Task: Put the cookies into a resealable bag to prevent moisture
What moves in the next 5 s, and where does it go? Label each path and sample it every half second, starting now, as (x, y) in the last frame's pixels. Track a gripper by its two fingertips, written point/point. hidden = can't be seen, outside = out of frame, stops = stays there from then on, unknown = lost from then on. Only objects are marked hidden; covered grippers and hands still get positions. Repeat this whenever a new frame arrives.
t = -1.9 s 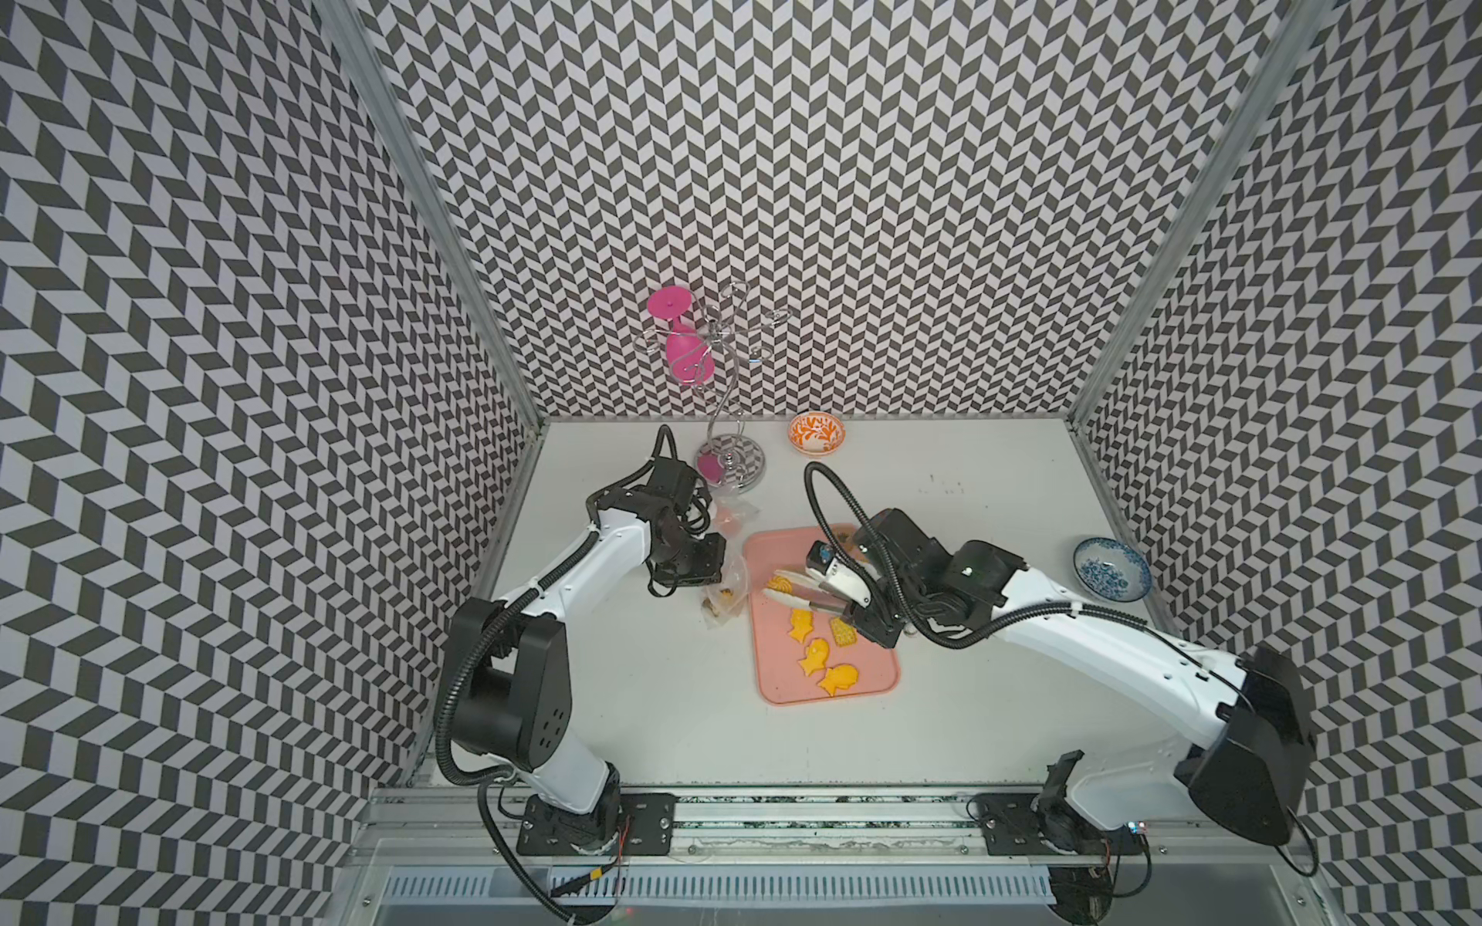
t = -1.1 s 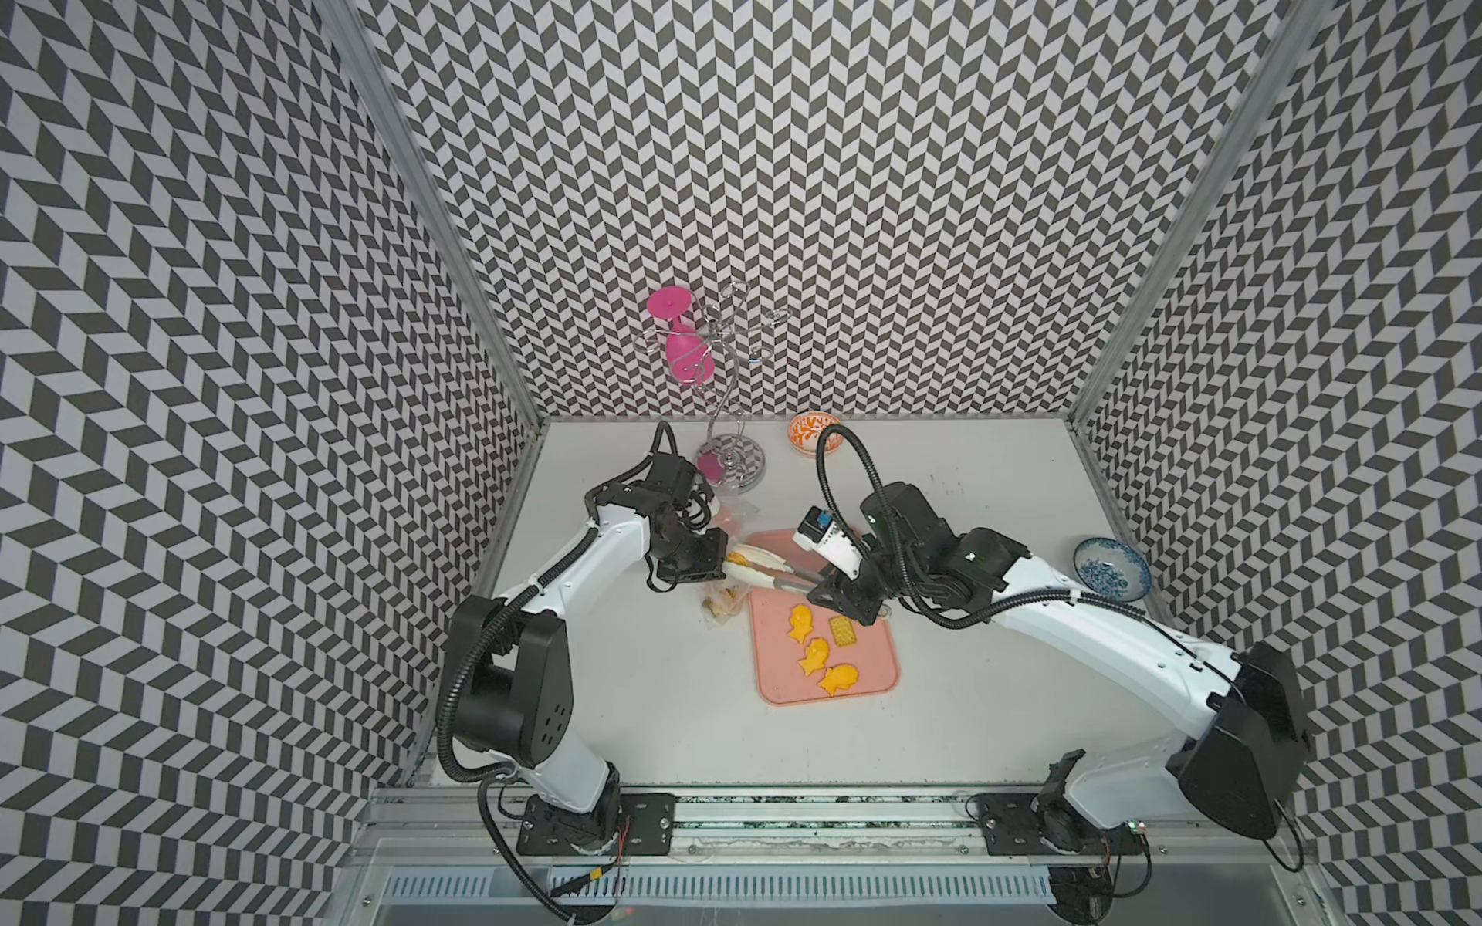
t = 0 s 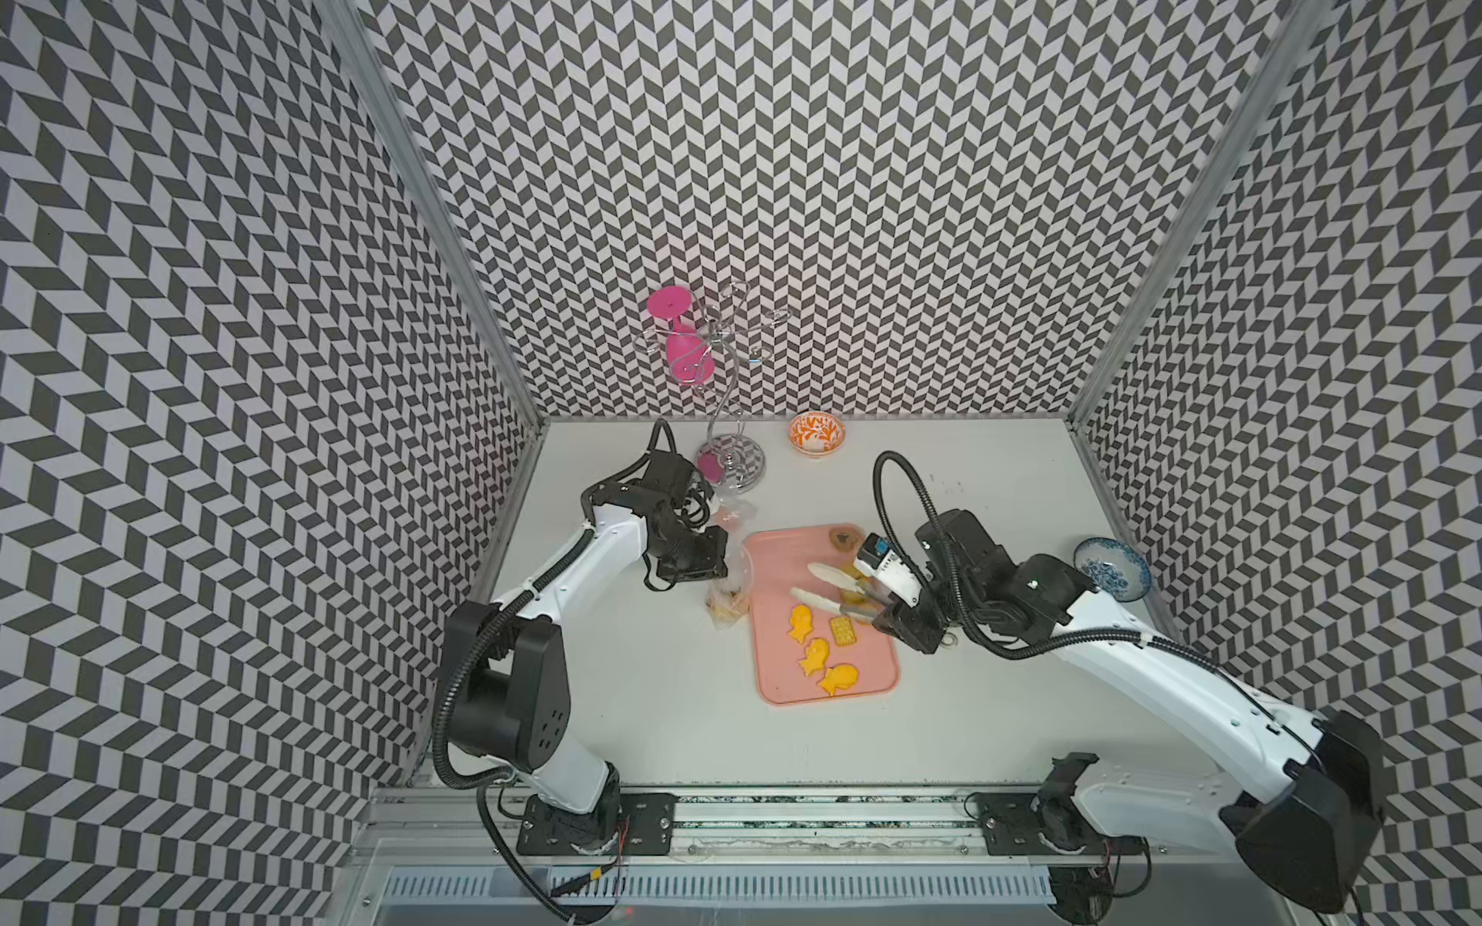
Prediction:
metal tongs with white tips: (864, 607) (852, 628) (849, 632) (845, 626) (834, 591) (822, 559) (808, 562) (824, 562) (859, 584) (887, 648) (896, 653)
clear resealable bag: (729, 583) (729, 583) (729, 583) (729, 583) (729, 583) (729, 583) (729, 583) (729, 584) (727, 584) (722, 579) (783, 586)
orange fish-shaped cookie: (727, 602) (727, 602) (727, 602) (727, 602) (727, 602) (727, 602) (727, 602) (726, 604) (722, 603) (716, 595) (792, 607)
orange fish-shaped cookie: (801, 623) (800, 623) (795, 622) (784, 616) (769, 578) (750, 543) (735, 561) (733, 583) (731, 589) (729, 586) (787, 590)
orange fish-shaped cookie: (815, 655) (815, 655) (815, 655) (815, 655) (815, 655) (815, 655) (815, 655) (815, 655) (792, 634) (734, 581) (785, 583)
left gripper: (725, 565)/(725, 569) (725, 565)/(725, 569) (725, 565)/(725, 569) (725, 565)/(725, 569) (725, 565)/(725, 569) (725, 565)/(725, 569) (725, 565)/(725, 569) (725, 564)/(725, 569) (726, 561)/(726, 565) (729, 556)/(729, 560) (764, 569)/(764, 574)
right gripper: (880, 604)/(871, 623) (872, 626)/(863, 642) (865, 632)/(858, 645) (860, 626)/(853, 640) (852, 593)/(845, 607) (839, 563)/(832, 577) (826, 566)/(819, 580) (842, 564)/(834, 581) (880, 585)/(871, 605) (908, 646)/(901, 664) (922, 651)/(915, 669)

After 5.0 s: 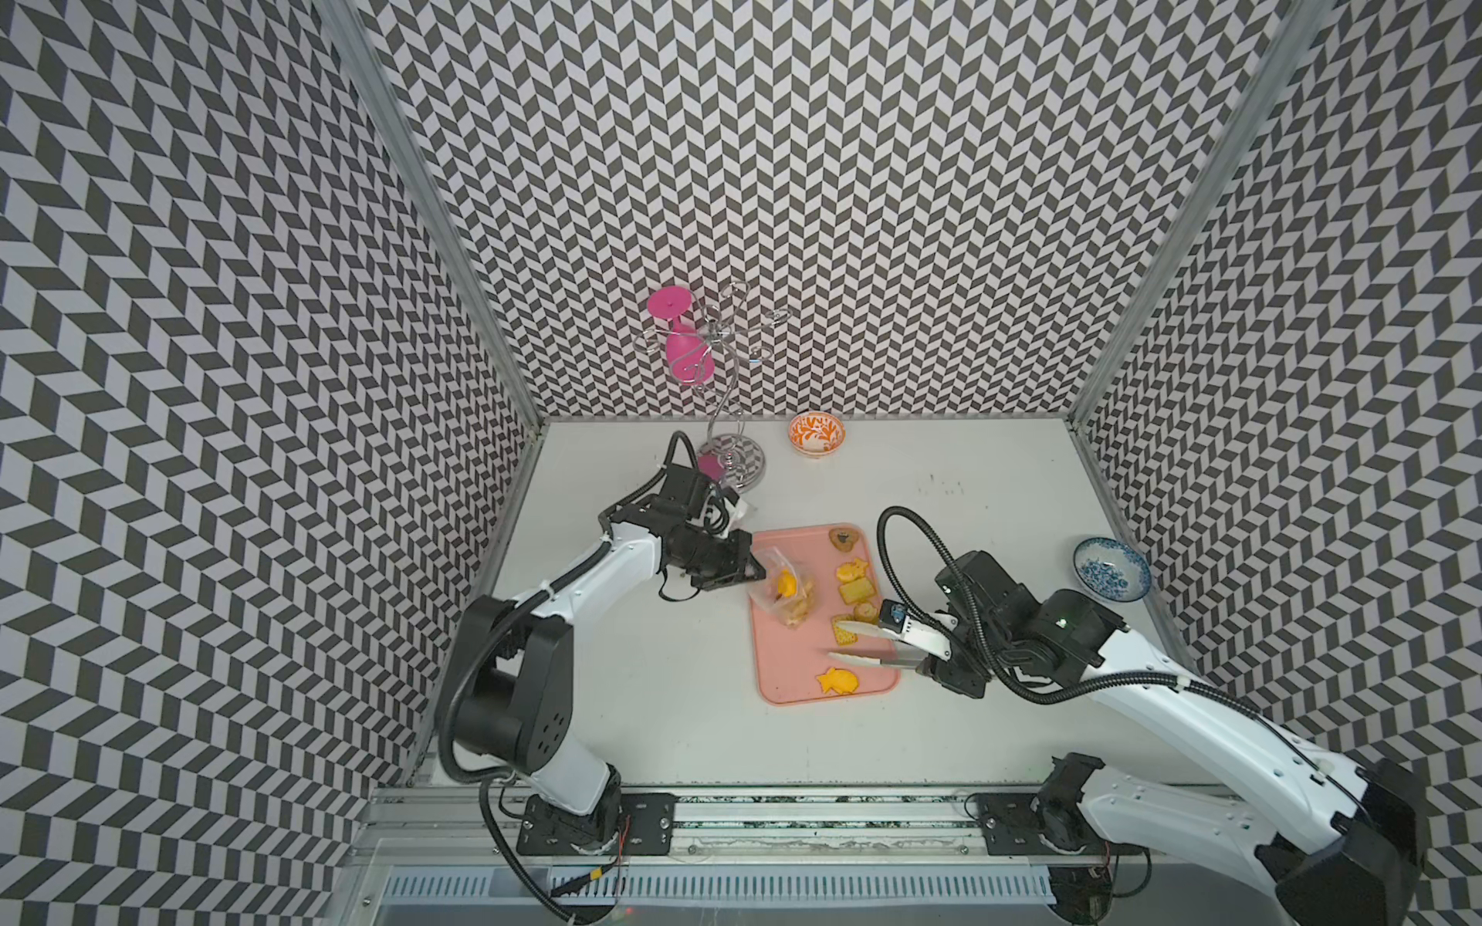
metal tongs with white tips: (896, 653) (898, 660) (905, 688) (898, 681) (898, 680) (895, 667) (882, 631) (861, 594) (839, 580) (834, 578) (848, 551)
orange fish-shaped cookie: (792, 607) (801, 616) (792, 600) (792, 600) (792, 600) (792, 600) (790, 601) (787, 603) (786, 605) (777, 607) (757, 597)
orange fish-shaped cookie: (785, 583) (773, 623) (773, 590) (773, 590) (773, 590) (773, 590) (773, 591) (771, 593) (770, 596) (766, 597) (762, 583)
orange fish-shaped cookie: (838, 681) (838, 681) (838, 681) (838, 678) (838, 675) (833, 658) (813, 612) (789, 570) (773, 562) (772, 591) (766, 572)
left gripper: (764, 569)/(764, 574) (760, 616)/(760, 620) (766, 565)/(766, 569) (764, 569)/(764, 574) (762, 573)/(762, 577) (762, 574)/(762, 579) (762, 572)/(762, 577) (762, 570)/(762, 575) (761, 571)/(761, 576) (760, 566)/(760, 571) (762, 551)/(762, 556)
right gripper: (922, 651)/(915, 669) (922, 655)/(915, 674) (933, 681)/(929, 701) (924, 674)/(919, 694) (919, 674)/(915, 692) (916, 663)/(910, 681) (904, 631)/(897, 647) (884, 596)/(877, 612) (862, 580)/(855, 597) (860, 579)/(850, 600) (875, 558)/(864, 576)

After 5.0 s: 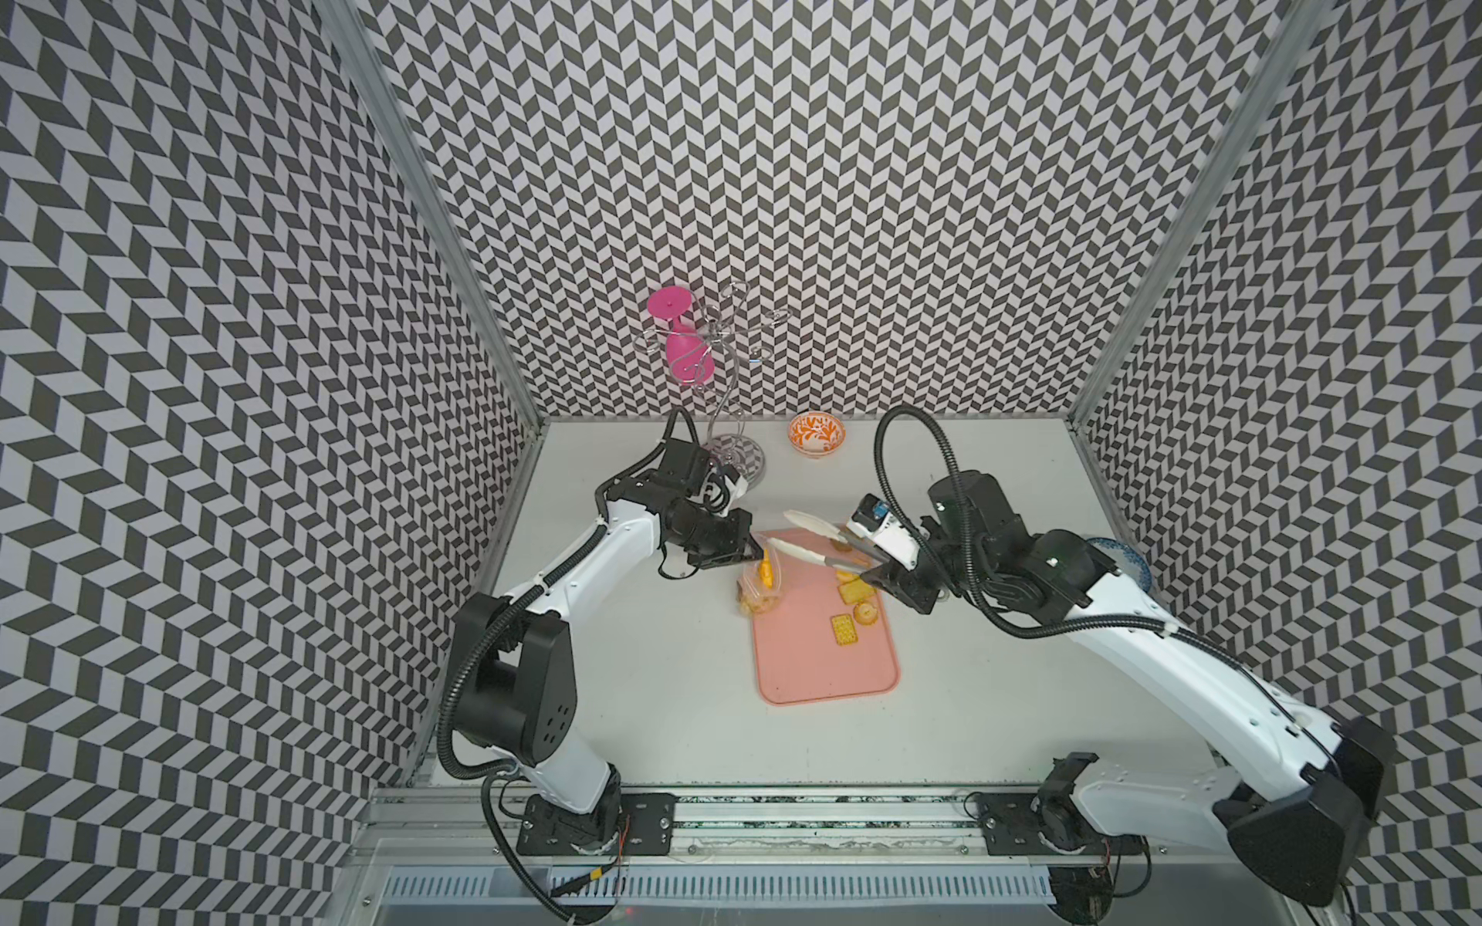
metal tongs with white tips: (848, 551) (895, 550) (888, 587) (866, 605) (843, 615) (838, 619) stops
clear resealable bag: (760, 579) (746, 575) (729, 595) stops
orange fish-shaped cookie: (762, 583) (746, 580) (729, 602) stops
orange fish-shaped cookie: (766, 572) (745, 567) (721, 592) stops
left gripper: (762, 551)/(762, 556) (733, 553)/(733, 558) (710, 581)/(710, 585) stops
right gripper: (875, 558)/(864, 576) (914, 554)/(902, 574) (906, 587)/(895, 606) (885, 604)/(873, 626) (862, 612)/(850, 637) (860, 614)/(845, 643) (866, 617)/(844, 653) (855, 597)/(828, 617) (798, 555)/(775, 572) (745, 554)/(725, 575) (738, 557)/(721, 576)

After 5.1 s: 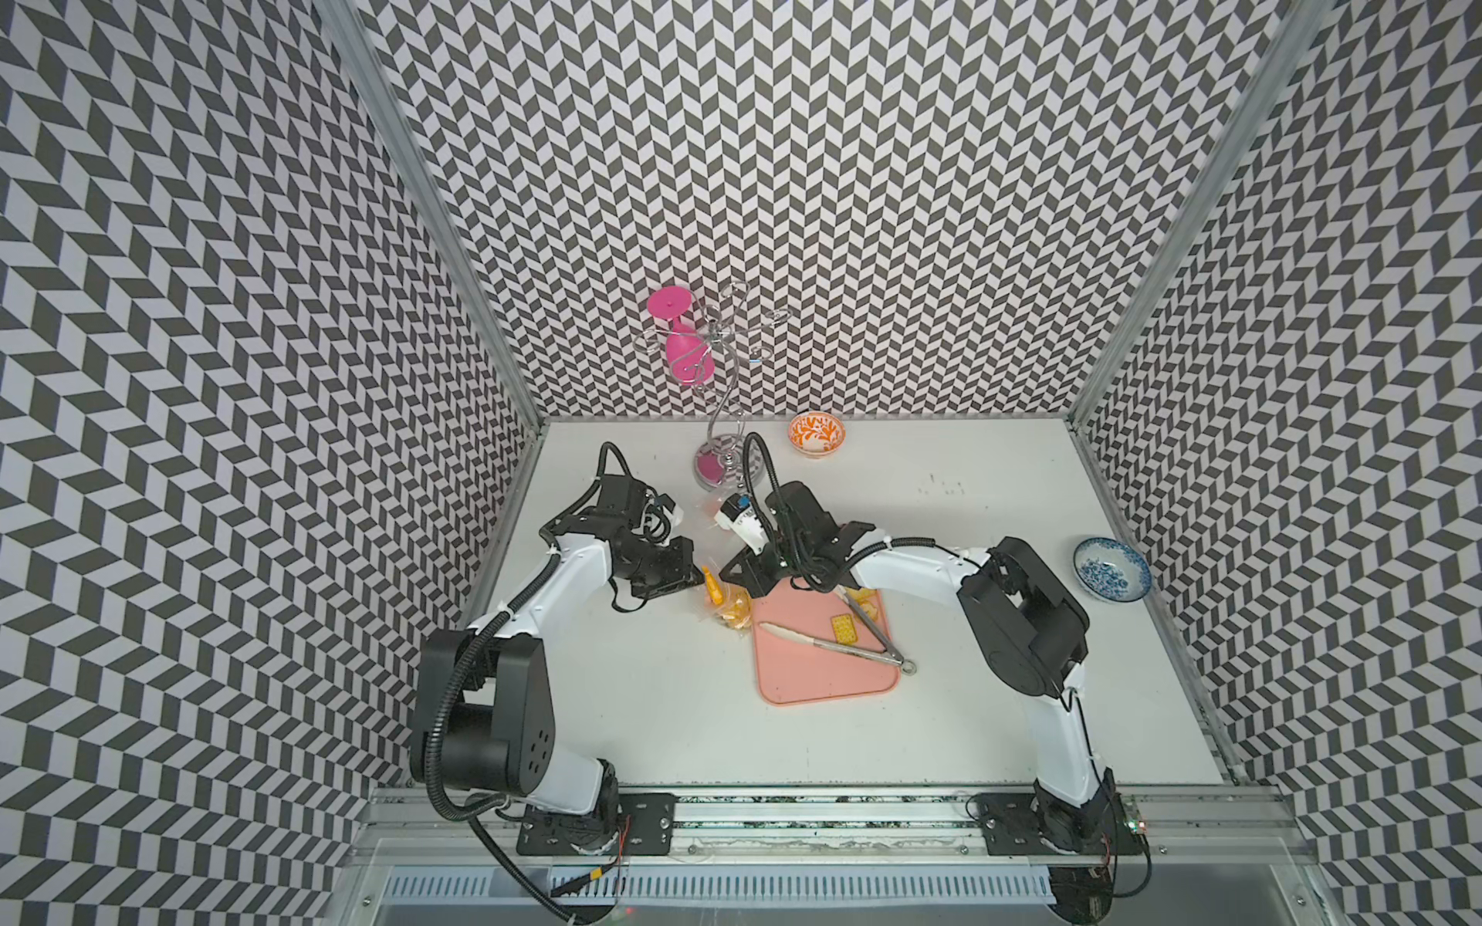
orange fish-shaped cookie: (713, 586) (724, 590) (736, 594) (740, 598) (739, 600) (739, 599) (737, 598) (736, 597) (733, 597) (725, 595) (713, 586)
left gripper: (702, 574)/(702, 579) (706, 562)/(706, 566) (712, 547)/(712, 552) (717, 554)/(716, 561) (721, 567)/(716, 579) (729, 566)/(715, 587) (727, 586)/(714, 605) (726, 588)/(712, 608) (722, 579)/(708, 605) (716, 568)/(702, 595) (709, 560)/(692, 586)
right gripper: (736, 558)/(720, 576) (731, 557)/(721, 570) (724, 556)/(722, 562) (729, 557)/(729, 562) (730, 560)/(730, 565) (732, 557)/(732, 562) (740, 550)/(740, 555) (740, 548)/(740, 553) (739, 546)/(739, 551) (737, 549)/(737, 553) (729, 560)/(729, 565)

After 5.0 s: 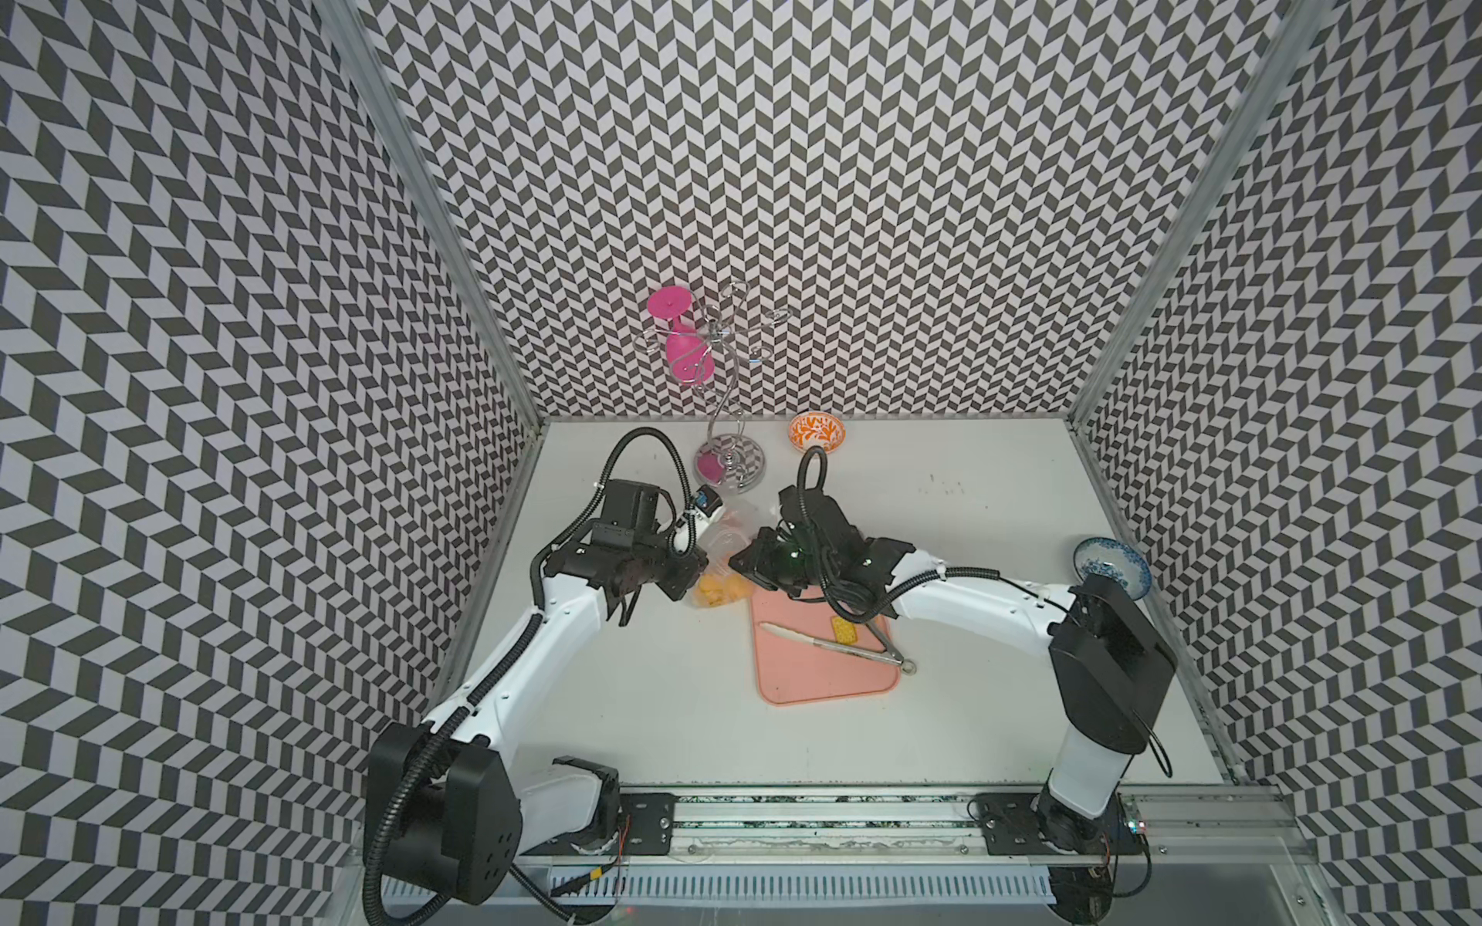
left gripper: (709, 560)/(692, 586) (689, 569)/(677, 586) (687, 559)/(673, 575) (688, 551)/(674, 564) (684, 551)/(674, 560) (683, 549)/(676, 556) (689, 554)/(684, 559) stops
right gripper: (729, 560)/(729, 565) (740, 578)/(739, 585) (748, 567)/(738, 588) (733, 557)/(721, 581) (707, 554)/(699, 569) (699, 555)/(692, 565) (707, 546)/(704, 554) (710, 551)/(710, 557) (718, 551)/(718, 556) (728, 547)/(728, 552) (738, 541)/(738, 546)

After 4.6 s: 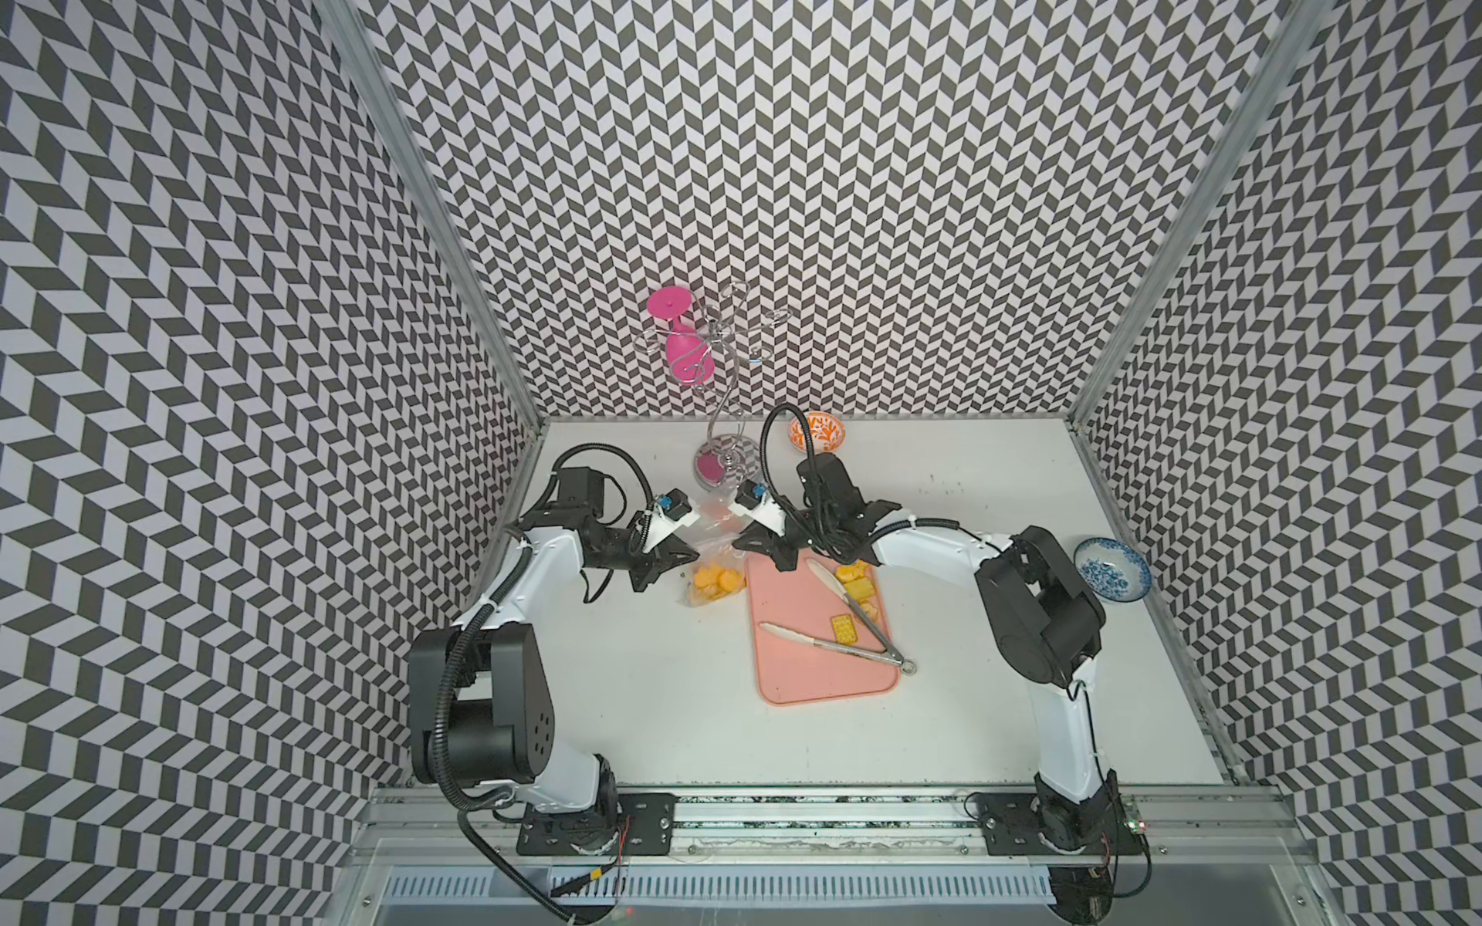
left gripper: (699, 553)/(697, 558) (695, 551)/(693, 556) (692, 549)/(689, 554) (695, 548)/(693, 553) (716, 545)/(712, 552) (726, 547)/(721, 553) stops

